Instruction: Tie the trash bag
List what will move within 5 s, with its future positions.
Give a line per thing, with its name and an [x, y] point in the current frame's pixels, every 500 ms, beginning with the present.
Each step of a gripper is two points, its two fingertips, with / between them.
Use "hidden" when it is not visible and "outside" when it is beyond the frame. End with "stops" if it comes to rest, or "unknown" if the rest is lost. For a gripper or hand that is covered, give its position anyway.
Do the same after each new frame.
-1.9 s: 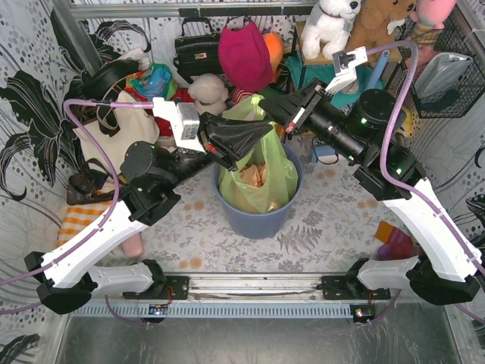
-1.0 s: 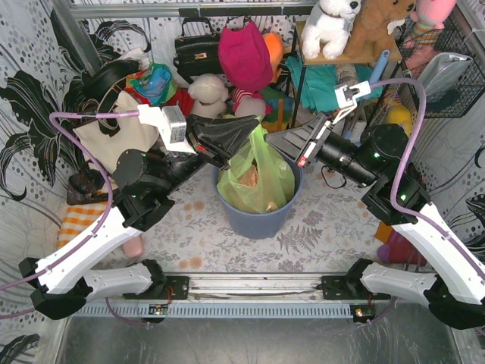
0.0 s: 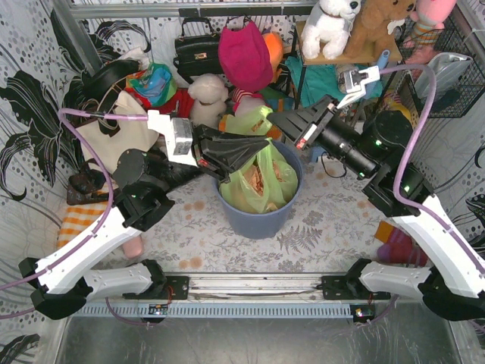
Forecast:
robot's left gripper: [267, 138]/[267, 139] [230, 112]/[246, 135] [238, 103]/[264, 129] [247, 108]/[254, 117] [263, 130]/[263, 130] [265, 133]/[265, 133] [264, 130]/[265, 134] [243, 111]/[253, 139] [277, 125]/[280, 154] [290, 127]/[295, 147] [287, 133]/[287, 133]
robot's right gripper: [271, 114]/[271, 114] [253, 90]/[253, 90] [247, 90]/[247, 90] [248, 95]/[248, 95] [255, 93]/[268, 84] [254, 120]/[265, 112] [263, 118]/[263, 118] [254, 99]/[254, 99] [249, 96]/[249, 96] [249, 94]/[249, 94] [258, 99]/[258, 99]

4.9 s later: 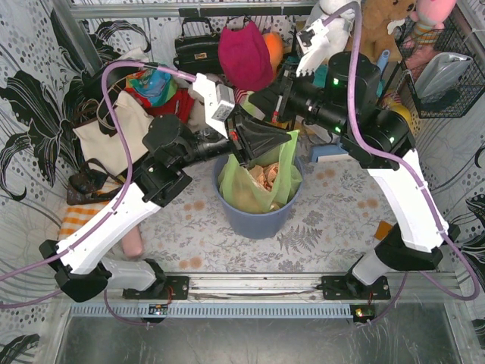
green plastic trash bag: [260, 164] [259, 171] [256, 172] stops
robot's left gripper: [290, 132]/[290, 133] [276, 131]/[276, 131] [265, 121]/[265, 121] [256, 115]/[256, 115] [255, 114]/[255, 114] [256, 114]/[256, 114] [262, 122]/[262, 122] [258, 128]/[266, 141] [211, 116]/[231, 123] [235, 146]/[245, 146] [246, 150]/[249, 154]
robot's right gripper: [253, 96]/[253, 96] [279, 115]/[279, 115] [275, 133]/[275, 133] [272, 144]/[272, 144] [256, 165]/[256, 165] [249, 171]/[249, 171] [249, 168]/[249, 168] [255, 168]/[255, 168] stops

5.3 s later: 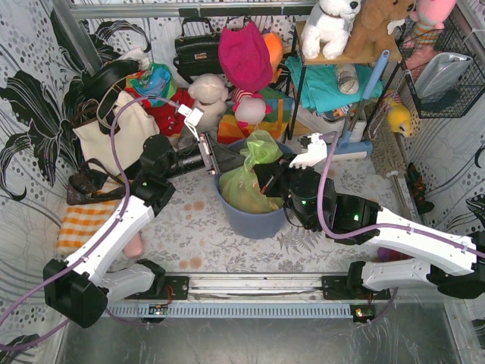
robot's left gripper: [246, 156]/[248, 158] [243, 163]/[243, 163] [242, 174]/[242, 174] [248, 188]/[248, 188] [263, 201]/[263, 201] [241, 183]/[248, 188] [237, 163]/[248, 169] [242, 157]/[252, 165] [250, 176]/[250, 176] [248, 190]/[248, 190] [247, 184]/[248, 184]
robot's right gripper: [256, 165]/[256, 165] [253, 165]/[253, 165] [241, 160]/[241, 160] [252, 151]/[252, 151] [255, 150]/[255, 150] [256, 153]/[256, 153] [257, 152]/[257, 152] [254, 153]/[254, 153] [251, 153]/[251, 153] [241, 155]/[241, 155] [242, 153]/[242, 153]

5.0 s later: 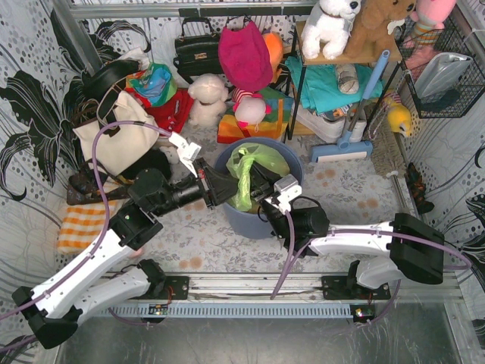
robot's left gripper: [247, 184]/[248, 184] [255, 183]/[255, 183] [249, 190]/[249, 191] [241, 189]/[245, 195] [214, 166]/[227, 177] [219, 143]/[239, 163] [228, 148]/[236, 164] [226, 148]/[234, 170] [235, 150]/[240, 173] [239, 174]/[239, 176] [237, 204]/[236, 205]

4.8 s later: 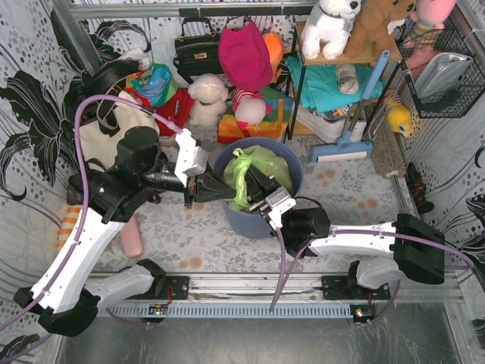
robot's left gripper: [236, 195]/[236, 196] [233, 201]/[233, 204] [224, 146]/[229, 156] [231, 140]/[237, 143] [238, 146]/[243, 148] [239, 149]/[243, 151] [239, 148]/[239, 148] [234, 139]/[234, 139] [240, 141]/[243, 145] [231, 144]/[238, 148] [235, 157]/[240, 162]
robot's right gripper: [237, 153]/[237, 153] [240, 155]/[240, 155] [240, 156]/[240, 156] [238, 156]/[238, 156] [238, 155]/[238, 155] [238, 154]/[238, 154] [238, 154]/[238, 154] [251, 157]/[251, 156] [239, 154]/[239, 154] [234, 150]/[234, 150] [235, 149]/[235, 149]

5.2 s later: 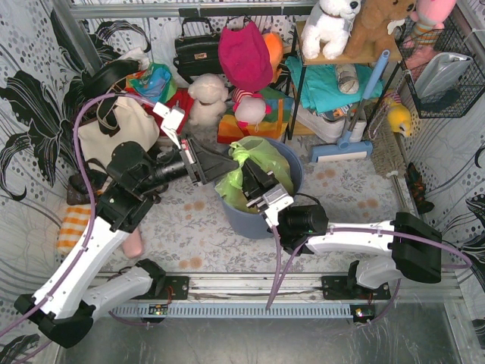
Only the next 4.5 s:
robot's left gripper: [239, 162]/[240, 163] [241, 175]/[242, 176] [223, 152]/[228, 157] [232, 141]/[238, 143] [237, 141]/[237, 141] [233, 138]/[233, 138] [232, 132]/[232, 132] stops
robot's right gripper: [236, 147]/[236, 147] [235, 147]/[235, 147] [235, 146]/[235, 146] [235, 147]/[235, 147] [235, 146]/[235, 146] [233, 147]/[237, 145] [243, 156]/[248, 153] [259, 159]/[266, 153] [237, 179]/[246, 173] [235, 175]/[244, 170]

